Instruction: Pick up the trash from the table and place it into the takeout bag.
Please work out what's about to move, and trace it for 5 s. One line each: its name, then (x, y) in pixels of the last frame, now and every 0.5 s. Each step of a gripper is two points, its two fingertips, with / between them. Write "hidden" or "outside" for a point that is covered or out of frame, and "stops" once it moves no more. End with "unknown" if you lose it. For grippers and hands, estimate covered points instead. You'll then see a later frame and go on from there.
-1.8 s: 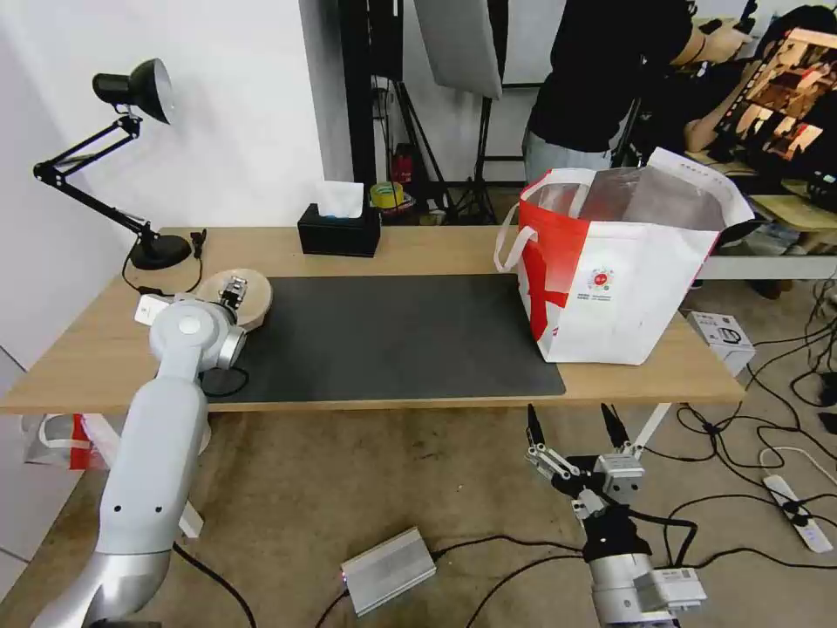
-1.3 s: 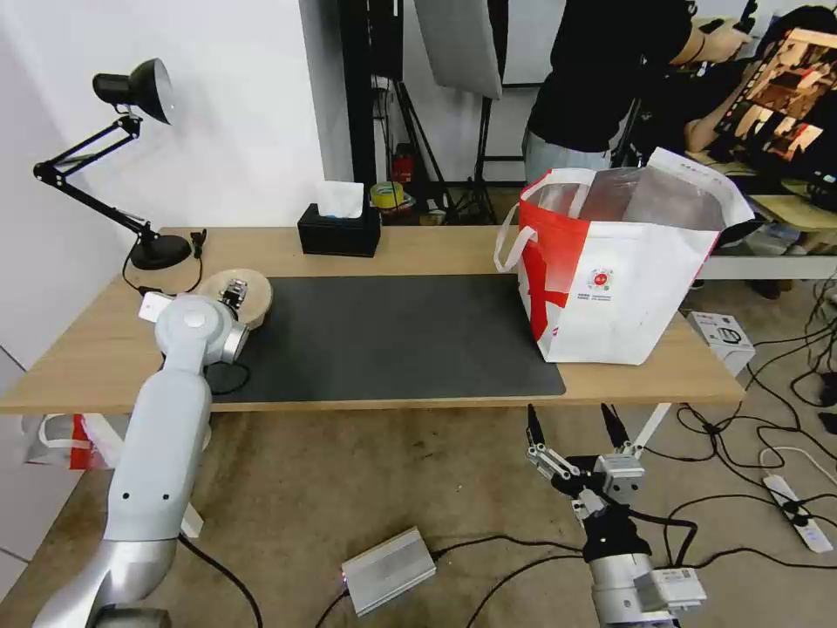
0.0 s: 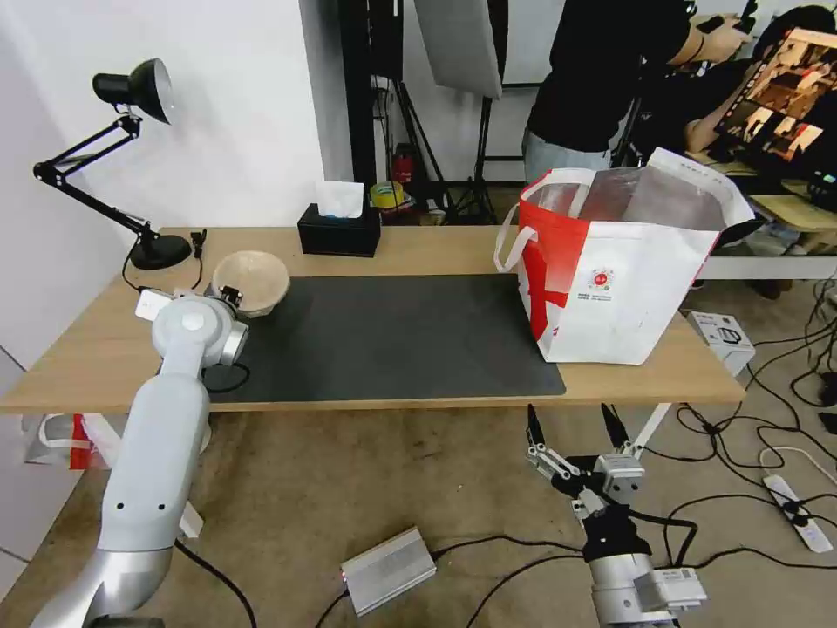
beige paper bowl: (250, 283) (262, 264) (291, 238) (334, 211) (372, 195) (404, 179) (442, 170) (480, 156) (514, 150) (539, 156) (564, 163)
robot's left gripper: (233, 303)/(233, 303) (243, 286)/(243, 286) (269, 264)/(269, 264) (313, 233)/(313, 233) (350, 216)/(350, 216) (380, 201)/(380, 201) (422, 191)/(423, 191) (455, 179)/(455, 179) (483, 161)/(483, 161) (512, 156)/(512, 156) (532, 170)/(533, 170)

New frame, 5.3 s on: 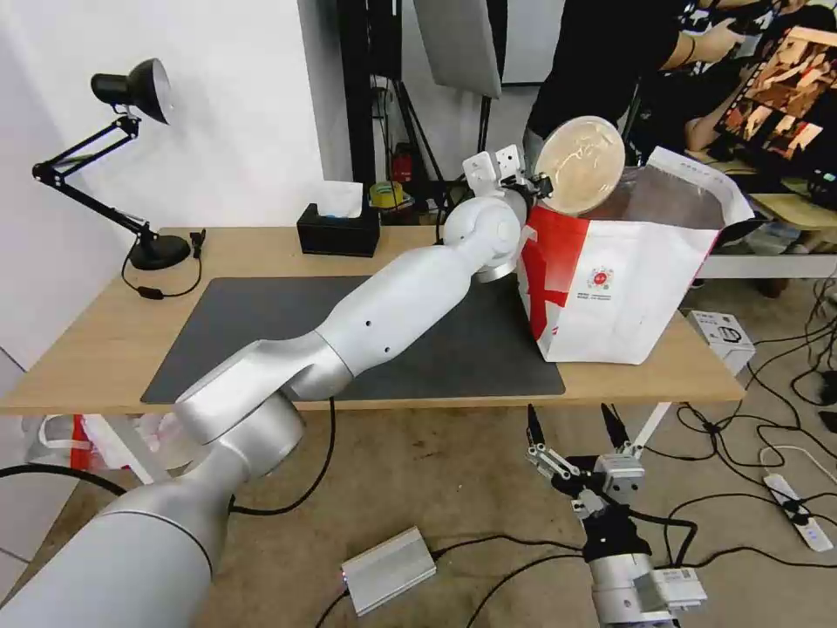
beige paper bowl: (579, 166) (579, 176) (579, 186) (582, 195) (578, 194) stops
robot's left gripper: (542, 177)/(542, 177) (550, 191)/(550, 191) (546, 195)/(546, 195) (540, 197)/(565, 195) (526, 193)/(581, 187) (535, 181)/(593, 187) (539, 141)/(599, 155) (518, 117)/(579, 136) (480, 123)/(543, 141) (432, 148)/(496, 162) (369, 171)/(436, 181)

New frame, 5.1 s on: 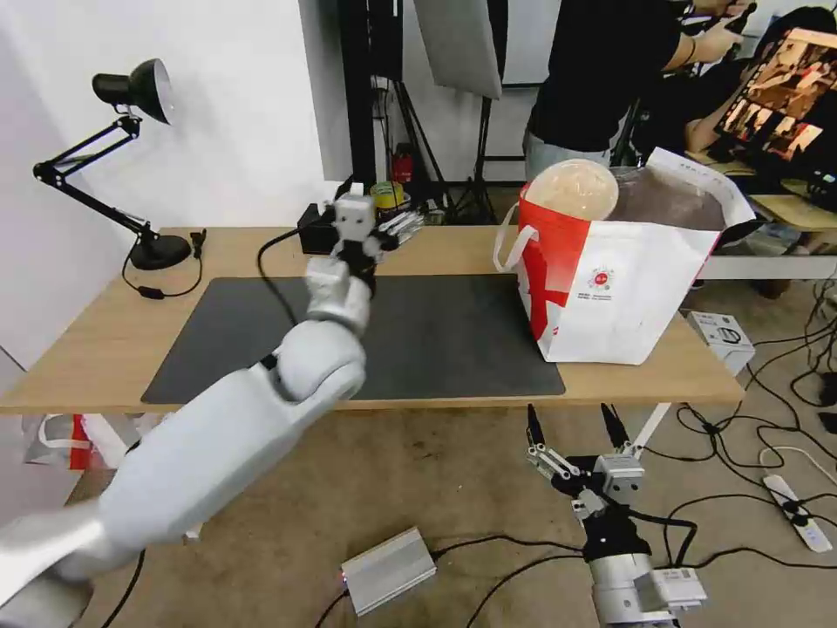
robot's left gripper: (349, 180)/(416, 189) (315, 201)/(383, 209) (269, 221)/(340, 228) (262, 243)/(336, 249) (233, 283)/(313, 285) (201, 309)/(286, 307) (195, 344)/(282, 339) (210, 387)/(294, 382) (237, 414)/(315, 408) (243, 423)/(319, 416) (249, 427)/(325, 420)

